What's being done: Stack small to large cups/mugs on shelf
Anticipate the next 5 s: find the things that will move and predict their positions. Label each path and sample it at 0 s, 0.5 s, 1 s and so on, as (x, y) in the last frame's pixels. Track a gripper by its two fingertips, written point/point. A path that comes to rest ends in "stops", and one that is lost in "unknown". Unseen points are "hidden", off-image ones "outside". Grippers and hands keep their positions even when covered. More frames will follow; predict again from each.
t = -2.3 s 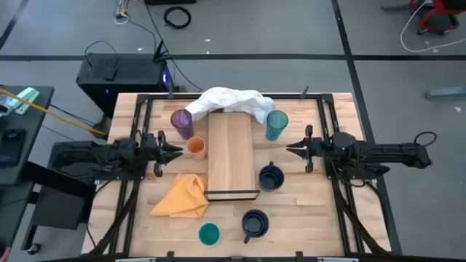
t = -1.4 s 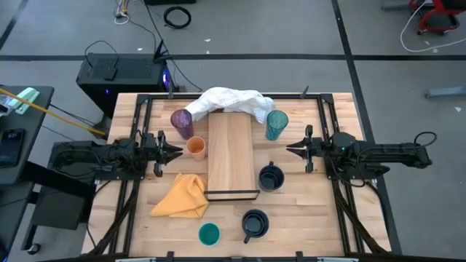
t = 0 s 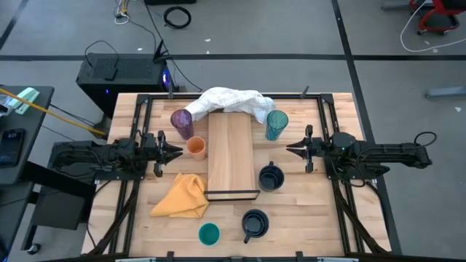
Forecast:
robot's left gripper: (183, 150)/(183, 153) (183, 150)/(183, 154) (183, 150)/(183, 154) (183, 150)/(183, 153) (176, 141)/(175, 145) (161, 121)/(162, 127) (177, 114)/(177, 120) (200, 119)/(200, 125) (208, 124)/(207, 129) (209, 133)/(210, 137) (194, 132)/(195, 136)
robot's right gripper: (286, 148)/(286, 146) (286, 148)/(286, 146) (286, 147)/(286, 145) (286, 147)/(286, 145) (286, 147)/(286, 145) (286, 147)/(286, 144) (289, 142)/(289, 140) (309, 133)/(308, 131) (315, 138)/(312, 136) (301, 149)/(299, 147) (299, 147)/(297, 144)

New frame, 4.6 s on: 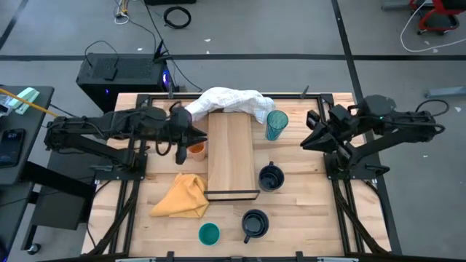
robot's left gripper: (206, 134)/(207, 138) (192, 131)/(194, 135) (184, 127)/(187, 133) (188, 130)/(191, 136) (189, 131)/(191, 136) (183, 131)/(185, 137) (173, 113)/(177, 118) (175, 100)/(178, 106) (178, 98)/(181, 104) (175, 89)/(178, 95) (177, 90)/(180, 95)
robot's right gripper: (303, 147)/(300, 145) (299, 146)/(297, 144) (298, 145)/(296, 143) (297, 145)/(296, 142) (297, 145)/(296, 142) (292, 147)/(291, 144) (290, 125)/(289, 123) (292, 97)/(292, 96) (293, 93)/(293, 92) stops

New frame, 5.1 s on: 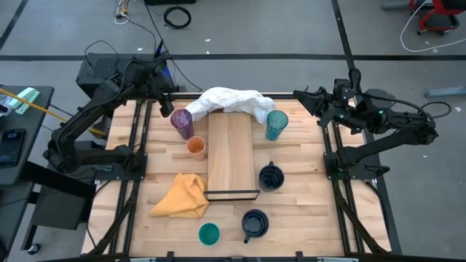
robot's left gripper: (177, 91)/(180, 96) (177, 92)/(180, 98) (178, 103)/(181, 109) (178, 106)/(181, 112) (175, 104)/(179, 112) (171, 107)/(175, 116) (171, 107)/(176, 116) (172, 108)/(177, 117) stops
robot's right gripper: (294, 93)/(293, 92) (294, 93)/(293, 92) (292, 98)/(292, 96) (290, 103)/(290, 102) stops

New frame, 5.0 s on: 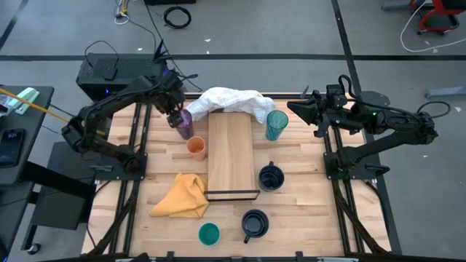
purple translucent cup: (183, 124) (183, 124) (183, 124) (183, 124) (183, 124) (181, 126) (180, 126) (176, 115) (177, 103) (182, 111) (206, 113)
robot's left gripper: (174, 110)/(179, 118) (176, 111)/(180, 119) (176, 111)/(180, 119) (175, 111)/(180, 119) (176, 112)/(178, 116) (177, 114)/(178, 114) (176, 115)/(176, 115) (176, 101)/(176, 101) (172, 91)/(172, 92) (177, 100)/(177, 100) (198, 100)/(198, 100)

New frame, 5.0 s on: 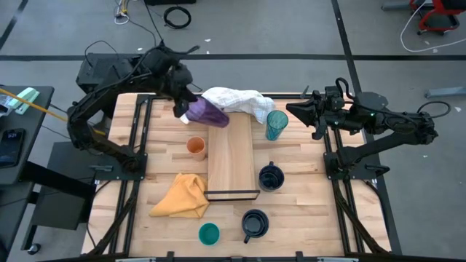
purple translucent cup: (206, 113) (214, 121) (221, 118) stops
robot's left gripper: (198, 100)/(198, 100) (209, 118)/(209, 118) (216, 96)/(216, 96) (209, 101)/(209, 101) (210, 107)/(210, 107) stops

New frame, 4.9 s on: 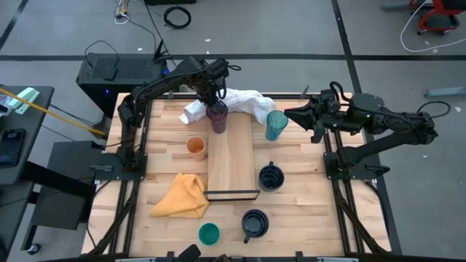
robot's left gripper: (212, 105)/(213, 106) (211, 105)/(213, 107) (211, 104)/(214, 108) (210, 94)/(215, 100) (209, 87)/(211, 95) (186, 84)/(186, 94) (207, 111)/(208, 117) (208, 129)/(209, 134) (206, 137)/(206, 141) (200, 156)/(198, 160) (198, 184)/(196, 188)

